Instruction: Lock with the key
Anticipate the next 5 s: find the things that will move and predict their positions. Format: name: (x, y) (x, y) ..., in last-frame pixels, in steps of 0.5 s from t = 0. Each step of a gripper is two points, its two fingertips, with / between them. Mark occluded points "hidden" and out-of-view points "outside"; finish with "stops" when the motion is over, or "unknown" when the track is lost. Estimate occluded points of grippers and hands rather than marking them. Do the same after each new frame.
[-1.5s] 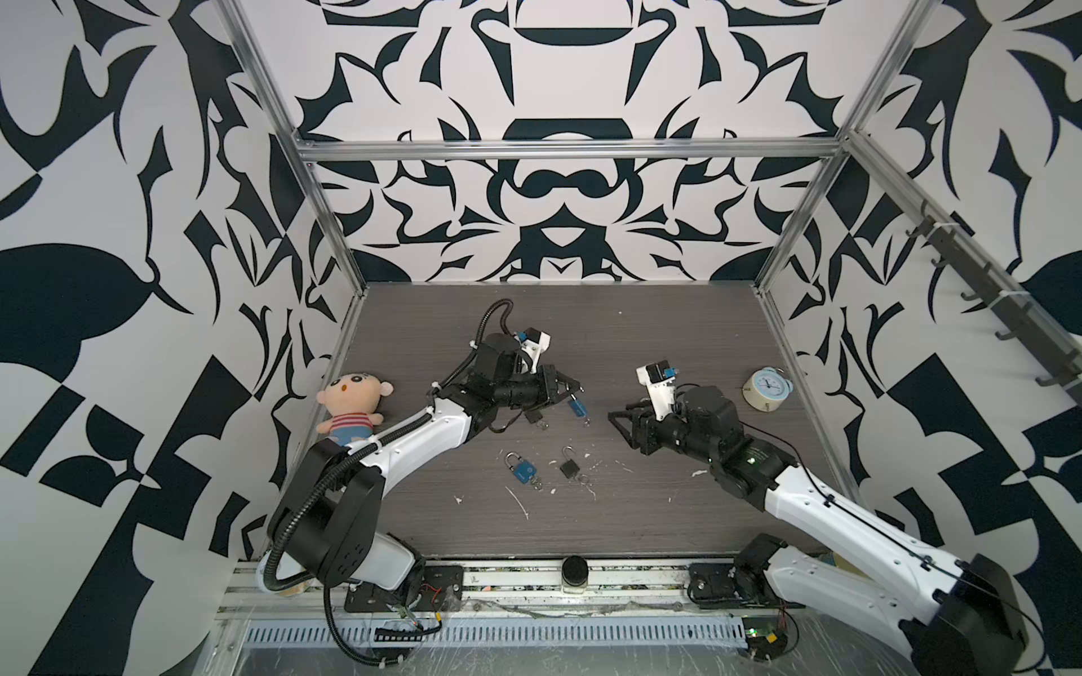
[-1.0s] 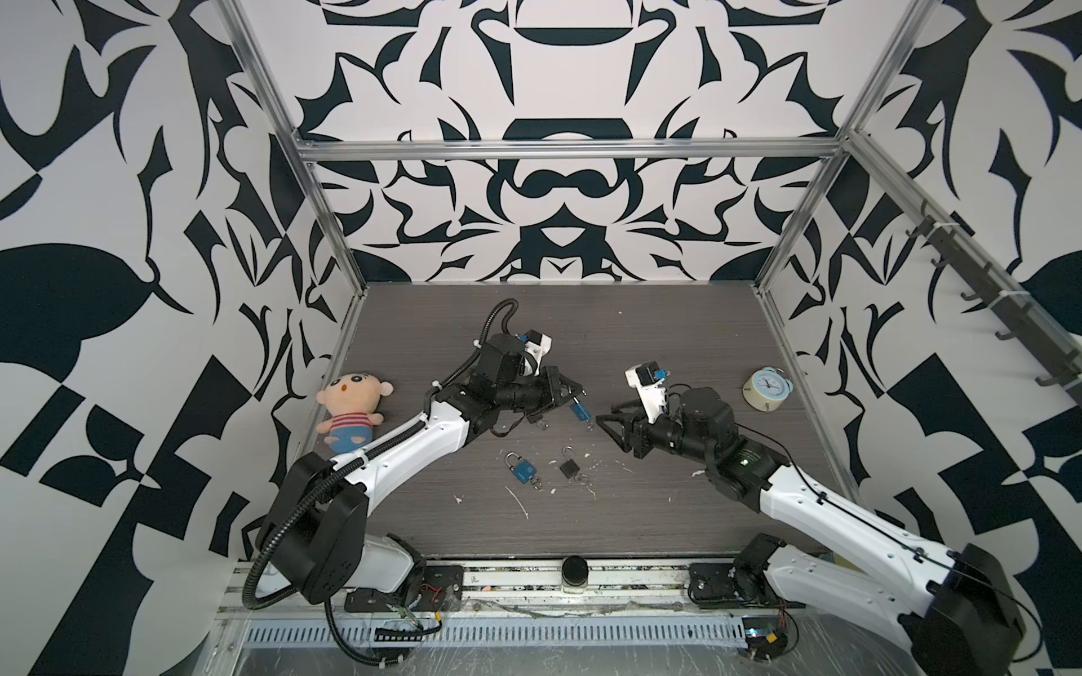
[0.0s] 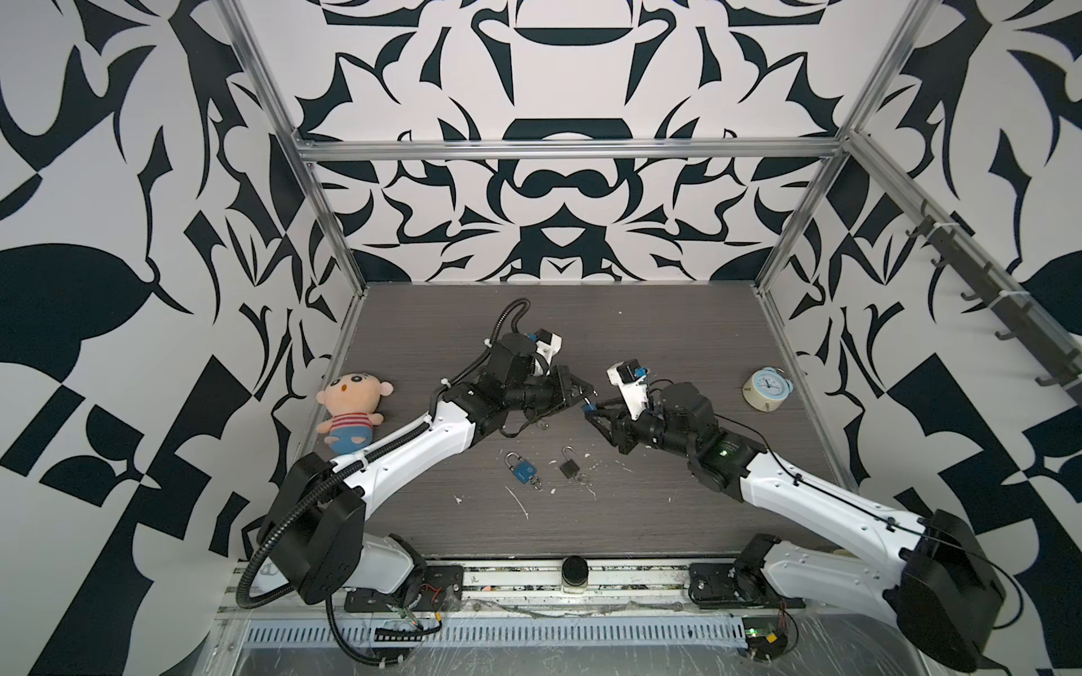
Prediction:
blue padlock: (588, 406) (593, 409) (598, 412) (596, 418) (594, 426) (591, 428) stops
robot's left gripper: (592, 391)/(593, 390) (590, 389)/(592, 388) (559, 383)/(575, 378) (548, 381)/(564, 383) (577, 392)/(588, 396) (585, 395)/(593, 400) (581, 402)/(588, 405) (576, 405)/(580, 407) stops
robot's right gripper: (586, 414)/(596, 406) (586, 411)/(588, 409) (593, 418)/(596, 416) (599, 425)/(600, 424) (597, 430)/(597, 429) (592, 429)/(592, 429) stops

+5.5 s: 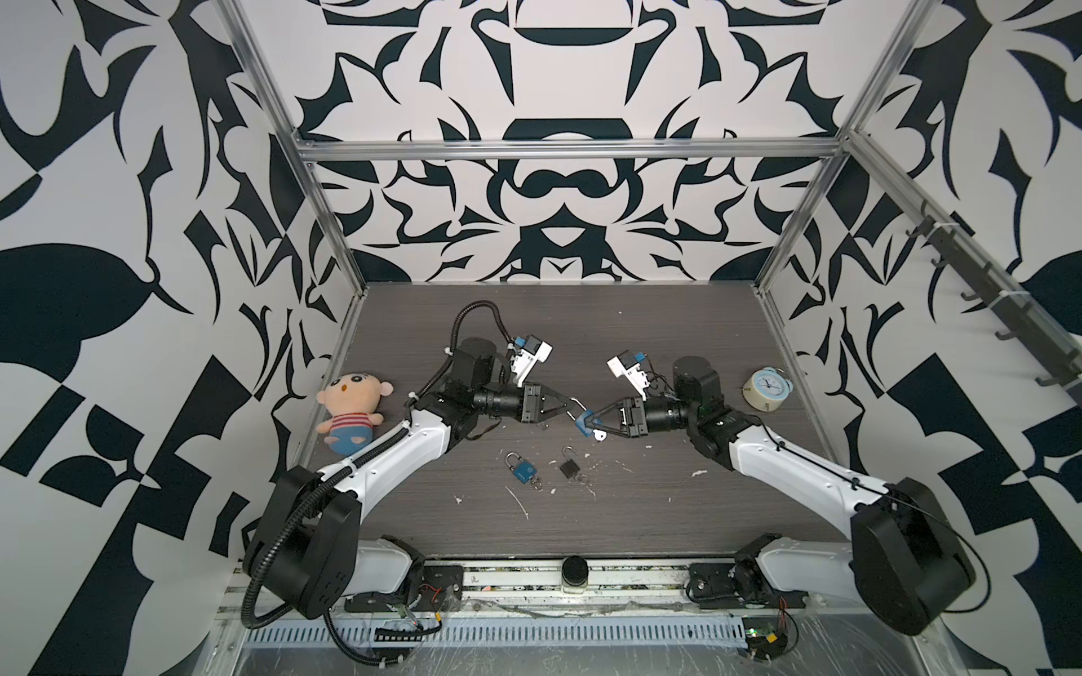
silver key: (598, 434) (597, 431) (597, 436) (597, 436) (597, 438) (595, 436) (592, 434) (590, 433) (589, 436) (588, 425) (591, 412)
robot's right gripper: (585, 422)/(585, 422) (584, 419)/(584, 420) (583, 424)/(583, 424) (583, 425)/(583, 425) (582, 426)/(583, 427) (580, 425)/(581, 426) (579, 426)/(579, 426) (575, 421)/(576, 422) (574, 398)/(577, 398) (590, 397)/(592, 396) (589, 405)/(591, 404)

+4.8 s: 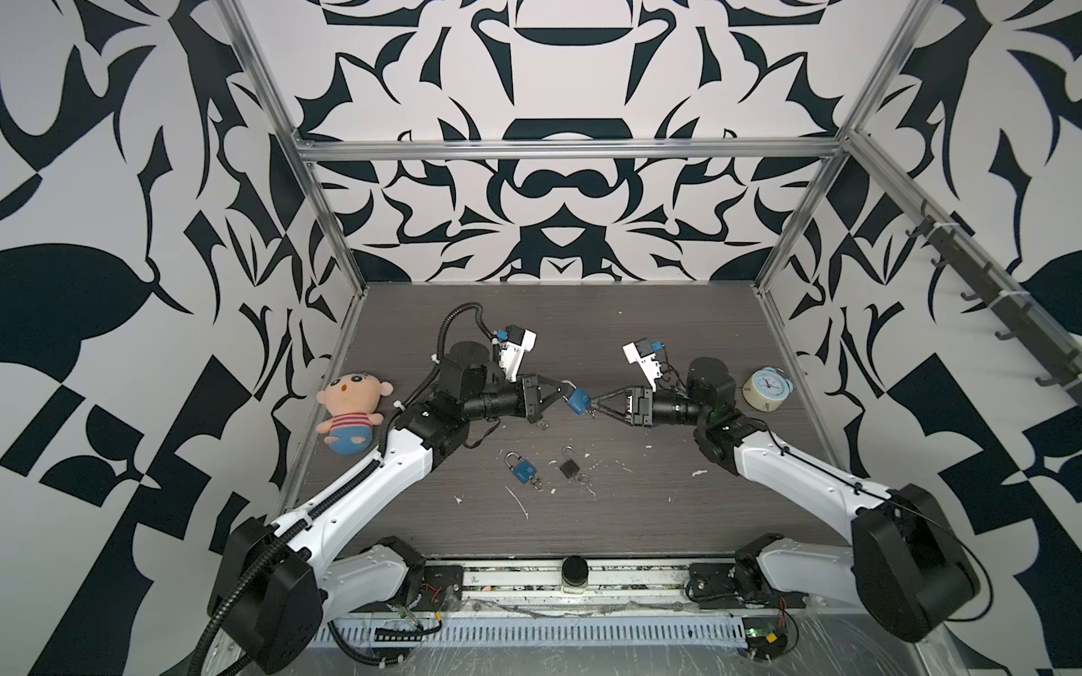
blue padlock: (576, 399) (578, 399) (576, 396) (573, 393) (562, 388) (559, 384) (586, 389) (605, 397) (612, 407) stops
silver key: (590, 412) (592, 412) (590, 410) (590, 405) (597, 395) (612, 383) (645, 368) (651, 370) (648, 380) (642, 390) hidden
robot's left gripper: (566, 388)/(567, 388) (566, 388)/(568, 388) (565, 383)/(566, 383) (560, 381)/(561, 381) (537, 366)/(538, 365) (546, 375)/(548, 375) (581, 375)/(583, 374) (601, 385)/(603, 384) (607, 397)/(609, 396) (597, 400)/(607, 398) (577, 392)/(588, 390)
robot's right gripper: (590, 404)/(592, 403) (587, 408)/(588, 407) (586, 410)/(586, 410) (585, 408)/(586, 408) (585, 412)/(585, 412) (621, 386)/(621, 386) (647, 375)/(648, 375) (651, 377)/(651, 377) (648, 386)/(648, 386) (639, 394)/(639, 395) (626, 407)/(627, 407)

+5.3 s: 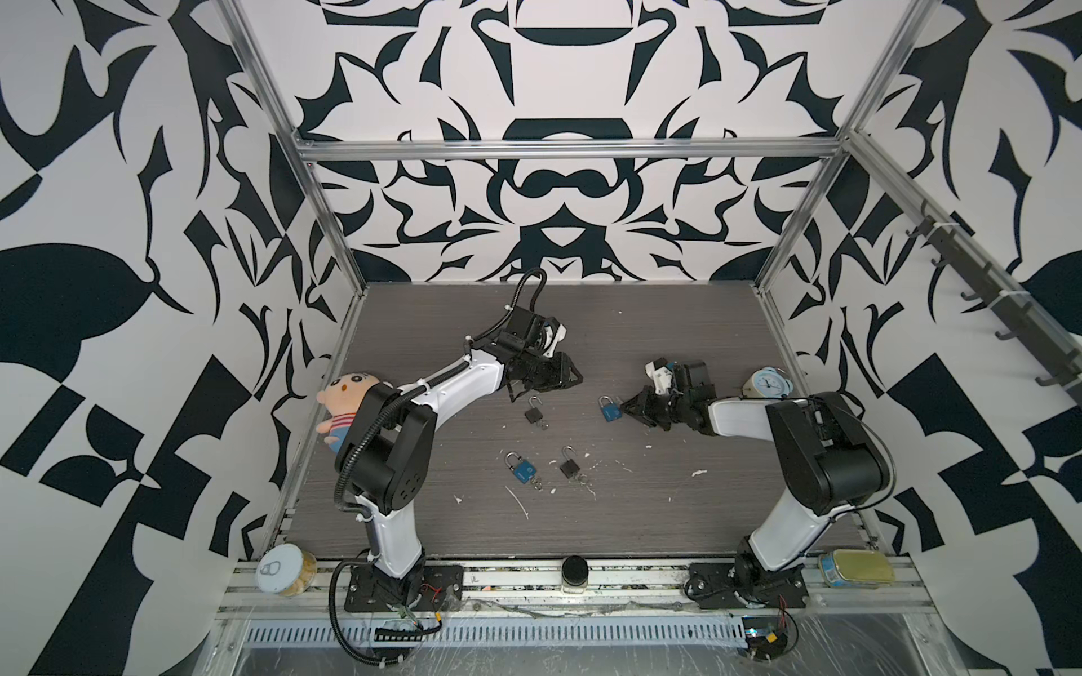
robot's left gripper: (572, 381)/(582, 380) (570, 382)/(581, 380) (562, 385)/(573, 384) (517, 396)/(531, 393) (490, 407)/(507, 401) (491, 410)/(508, 404) (491, 409)/(507, 402) (498, 411)/(511, 406) (537, 421)/(549, 419) (567, 417)/(575, 416) (573, 418)/(576, 418)
robot's right gripper: (621, 408)/(622, 409) (618, 406)/(623, 410) (620, 399)/(626, 401) (585, 449)/(596, 444) (566, 466)/(583, 454) (562, 474)/(578, 461) (563, 472)/(574, 464) (563, 458)/(574, 450) (564, 445)/(575, 436) stops

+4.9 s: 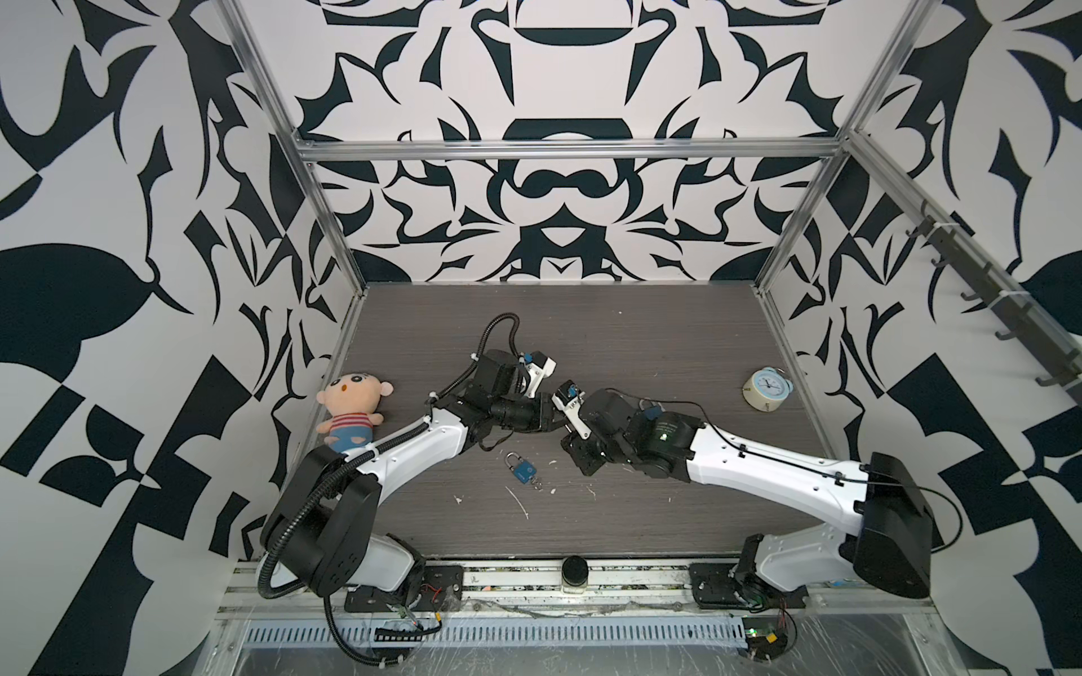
black padlock: hidden hidden (573, 433) (575, 425) (578, 418) (577, 413) (590, 409) (587, 420) (580, 429) stops
robot's left gripper: (572, 418)/(576, 418) (576, 418)/(577, 417) (573, 410)/(574, 410) (575, 401)/(576, 401) (577, 397)/(578, 397) (577, 395)/(578, 395) (556, 389)/(569, 381) (554, 384)/(567, 386) (574, 406)/(582, 408) (573, 408)/(579, 411) (567, 410)/(572, 412)
robot's right gripper: (563, 445)/(574, 436) (565, 445)/(575, 436) (572, 439)/(592, 424) (585, 431)/(599, 421) (576, 428)/(587, 418) (575, 420)/(578, 418) (582, 417)/(585, 415) (582, 435)/(584, 434) stops

